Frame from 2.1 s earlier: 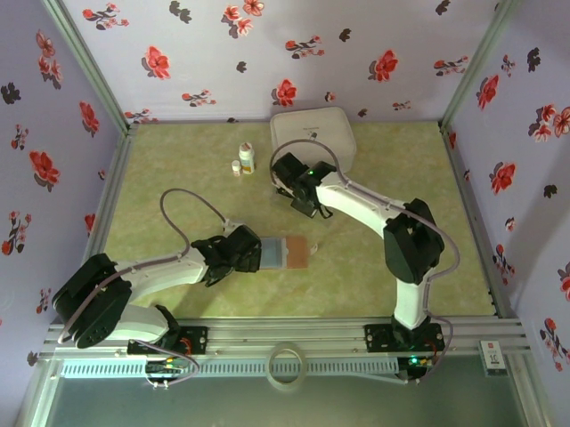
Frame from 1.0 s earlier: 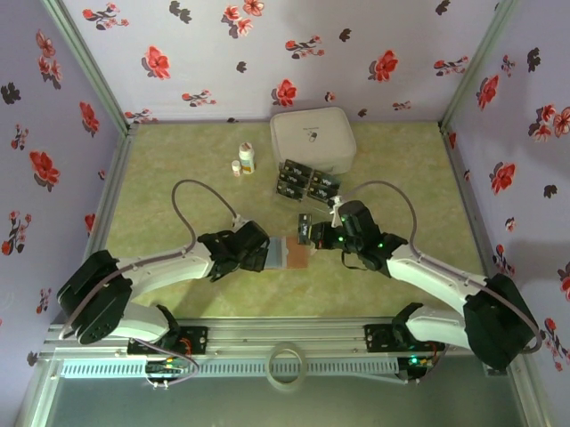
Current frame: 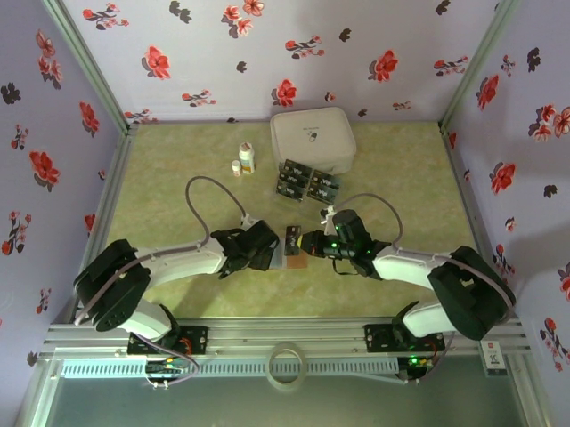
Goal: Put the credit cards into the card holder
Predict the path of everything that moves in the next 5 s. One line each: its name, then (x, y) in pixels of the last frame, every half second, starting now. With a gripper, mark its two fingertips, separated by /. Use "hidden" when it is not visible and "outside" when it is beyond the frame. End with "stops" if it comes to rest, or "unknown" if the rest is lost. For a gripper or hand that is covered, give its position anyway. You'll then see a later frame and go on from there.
black VIP credit card: (293, 240) (293, 242) (294, 245) (292, 246) (285, 241) (283, 242) (283, 243) (282, 245) (281, 249) stops
robot's right gripper: (300, 241)/(300, 241) (301, 246)/(301, 246) (301, 248)/(301, 248) (300, 247)/(300, 247) (293, 242)/(293, 242) (290, 241)/(290, 241) (291, 245)/(291, 245) (289, 246)/(289, 246) (289, 250)/(290, 250) (289, 254)/(289, 254) (289, 255)/(289, 255)

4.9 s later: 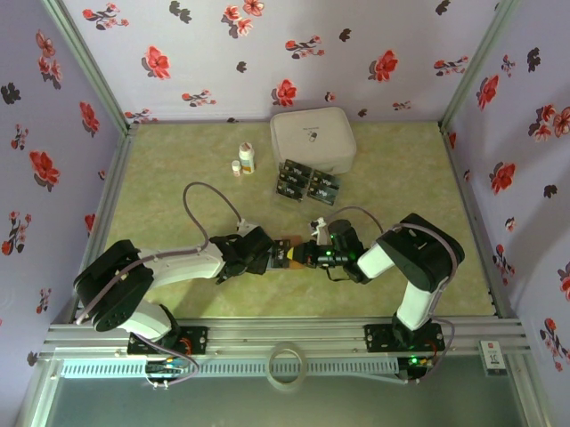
black VIP credit card: (281, 254) (280, 254) (277, 253) (274, 252) (278, 252) (281, 252) (281, 252) (281, 252) (278, 253) (273, 254) (269, 254)
robot's left gripper: (228, 249)/(259, 257) (228, 249)/(258, 257) (227, 249)/(258, 257) (226, 247)/(257, 255) (211, 250)/(243, 252) (208, 255)/(240, 256) (213, 253)/(244, 255) (215, 251)/(246, 254) (215, 251)/(247, 254) (216, 251)/(247, 254) (211, 249)/(243, 251)
robot's right gripper: (289, 255)/(289, 255) (287, 255)/(287, 255) (284, 255)/(284, 255) (280, 252)/(283, 254) (281, 250)/(288, 252) (286, 247)/(298, 247) (298, 244)/(298, 244) (294, 246)/(294, 246) (288, 248)/(289, 248) (280, 251)/(281, 251) (275, 248)/(275, 248)

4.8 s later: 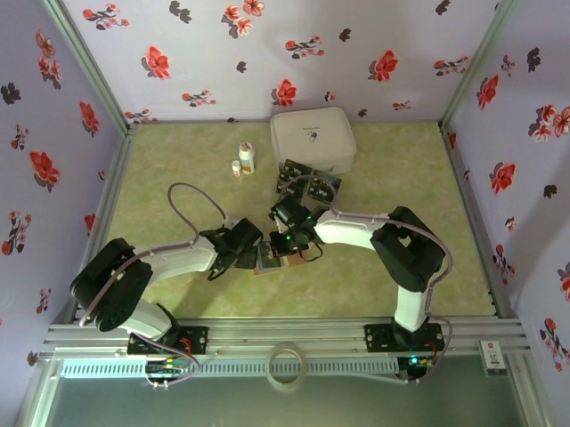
robot's right gripper: (275, 251)/(275, 251) (280, 238)/(280, 238) (282, 243)/(282, 243) (277, 244)/(277, 244) (271, 247)/(272, 247) (275, 244)/(275, 244) (280, 256)/(281, 256) (277, 257)/(277, 256) (273, 260)/(273, 260) (278, 238)/(291, 236) (305, 236)/(319, 235)

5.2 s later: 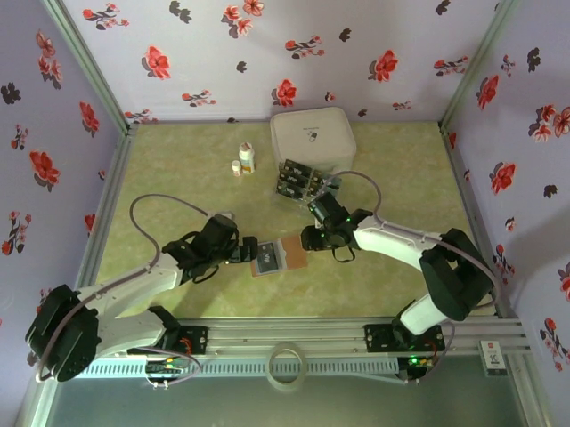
black VIP credit card: (266, 257) (265, 258) (263, 258) (262, 258) (263, 257) (264, 257) hidden hidden hidden hidden (278, 254)
robot's left gripper: (221, 246)/(251, 244) (233, 249)/(262, 247) (240, 251)/(268, 249) (243, 250)/(271, 248) (246, 249)/(274, 247) (252, 237)/(279, 236) (267, 232)/(293, 231) (278, 238)/(303, 234) (278, 241)/(303, 238) (275, 236)/(303, 235) (237, 217)/(267, 213)
robot's right gripper: (307, 241)/(319, 240) (314, 246)/(314, 246) (312, 249)/(312, 249) (310, 248)/(311, 248) (310, 249)/(311, 249) (309, 250)/(309, 250) (308, 250)/(308, 250) (310, 248)/(334, 248) (341, 227)/(375, 229) (337, 238)/(362, 239) (292, 255)/(297, 254)

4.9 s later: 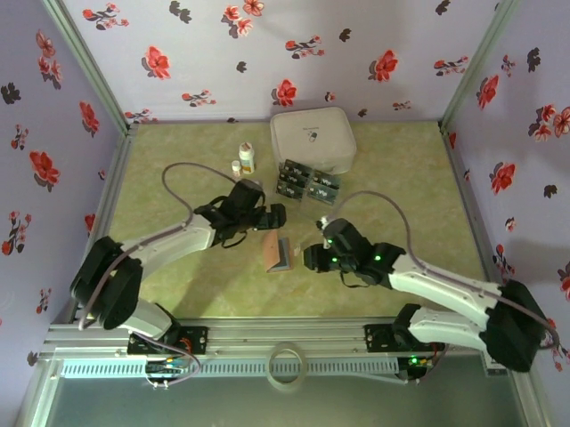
robot's left gripper: (251, 216)/(280, 213) (212, 232)/(242, 225) (213, 231)/(243, 227) (226, 232)/(256, 231) (236, 238)/(266, 240) stops
robot's right gripper: (306, 255)/(313, 255) (269, 255)/(269, 255) (277, 257)/(277, 257) (277, 260)/(277, 260) (277, 260)/(277, 260) (283, 251)/(284, 251) (297, 239)/(310, 238) (300, 243)/(309, 241) (301, 245)/(306, 244) stops

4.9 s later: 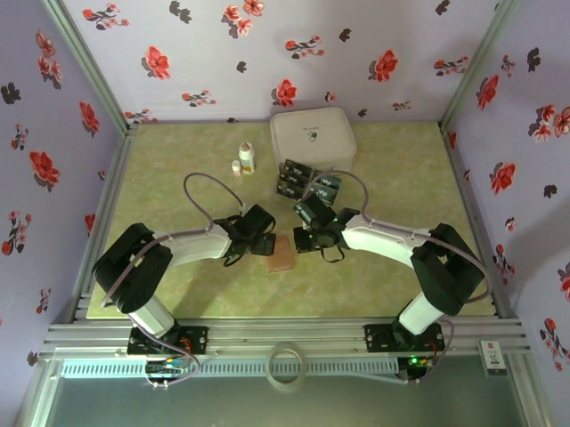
robot's left gripper: (237, 238)/(267, 242) (237, 238)/(267, 242) (237, 238)/(267, 242) (237, 238)/(267, 242) (237, 238)/(267, 242) (237, 238)/(267, 242) (237, 238)/(267, 242) (237, 238)/(267, 242) (233, 238)/(263, 241) (231, 239)/(262, 241) (213, 229)/(244, 226)
robot's right gripper: (300, 242)/(304, 242) (299, 243)/(302, 243) (300, 244)/(301, 244) (296, 243)/(296, 243) (283, 244)/(283, 244) (281, 246)/(281, 246) (282, 246)/(282, 246) (280, 249)/(281, 249) (280, 249)/(281, 249) (279, 249)/(280, 249) (270, 249)/(282, 248)

